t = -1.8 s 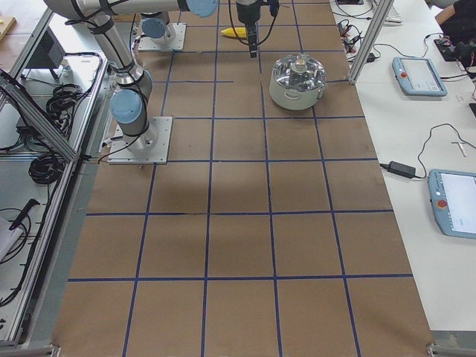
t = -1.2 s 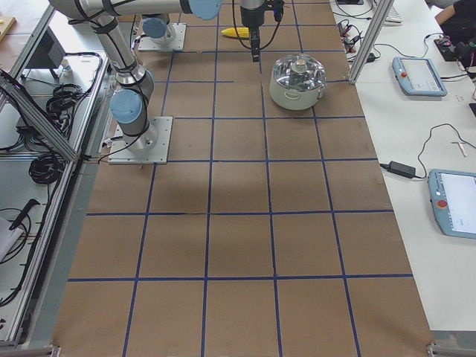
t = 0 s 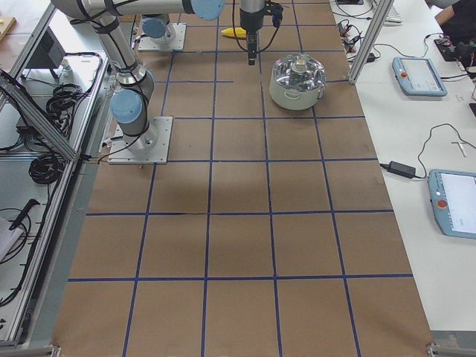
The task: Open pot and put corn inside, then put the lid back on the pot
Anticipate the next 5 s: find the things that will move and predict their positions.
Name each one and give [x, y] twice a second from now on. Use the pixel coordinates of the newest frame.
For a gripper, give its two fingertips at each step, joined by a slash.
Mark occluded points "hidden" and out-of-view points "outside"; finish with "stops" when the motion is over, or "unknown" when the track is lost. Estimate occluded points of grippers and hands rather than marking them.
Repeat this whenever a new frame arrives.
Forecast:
glass pot lid: [298, 72] [298, 72] [298, 72] [298, 72] [298, 72] [298, 72] [298, 72] [298, 72] [298, 72] [294, 67] [287, 61]
left gripper: [251, 65]/[251, 54] [279, 66]/[278, 56] [298, 66]/[296, 57] [301, 67]/[299, 58] [302, 68]/[301, 59] [301, 68]/[300, 59] [300, 69]/[299, 60] [300, 69]/[299, 60] [300, 69]/[300, 61] [296, 63]/[295, 57] [290, 56]/[289, 51]

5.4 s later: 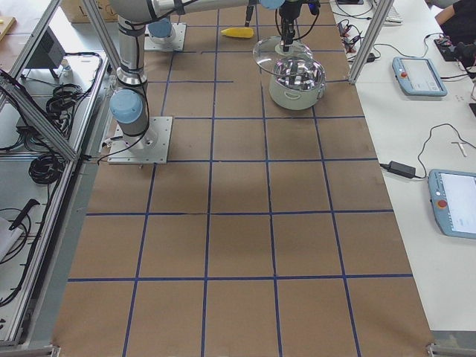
glass pot lid: [283, 56] [265, 56] [247, 56] [238, 54] [239, 52] [241, 55] [242, 57] stops
yellow corn cob: [237, 33] [237, 33] [237, 33] [242, 30] [255, 29] [273, 35] [290, 42] [301, 50] [299, 59] [298, 69] [297, 77]
left gripper: [286, 51]/[285, 46] [267, 51]/[267, 46] [248, 51]/[248, 46] [239, 48]/[239, 43] [240, 46]/[240, 40] [241, 49]/[241, 43] [242, 51]/[242, 45] stops
right gripper: [247, 27]/[247, 21] [246, 30]/[246, 24] [245, 33]/[245, 28] [249, 32]/[249, 26] [262, 31]/[262, 25] [281, 38]/[280, 31] [299, 44]/[298, 38] [309, 49]/[308, 42] [306, 51]/[305, 44] [304, 52]/[302, 45] [302, 54]/[300, 46]

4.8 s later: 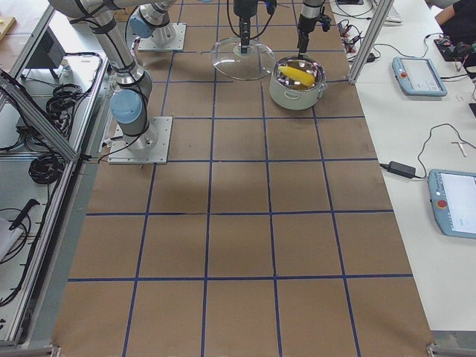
glass pot lid: [243, 59] [247, 59] [253, 59] [272, 58] [291, 57] [303, 60] [302, 66] [301, 71] stops
left gripper: [244, 53]/[244, 47] [249, 54]/[249, 48] [254, 54]/[254, 48] [274, 53]/[274, 48] [293, 52]/[293, 47] [306, 56]/[305, 51] [305, 61]/[304, 56] [304, 66]/[303, 61] stops

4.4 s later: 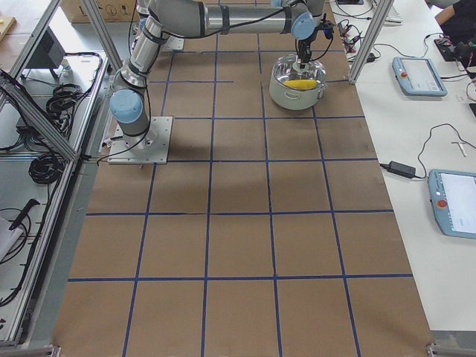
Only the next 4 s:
left gripper: [303, 68]/[300, 62] [302, 68]/[299, 61] [302, 68]/[299, 60] [303, 66]/[300, 58] [307, 60]/[304, 51] [304, 55]/[301, 45] [285, 53]/[282, 43] [265, 50]/[264, 40] [251, 48]/[251, 39]

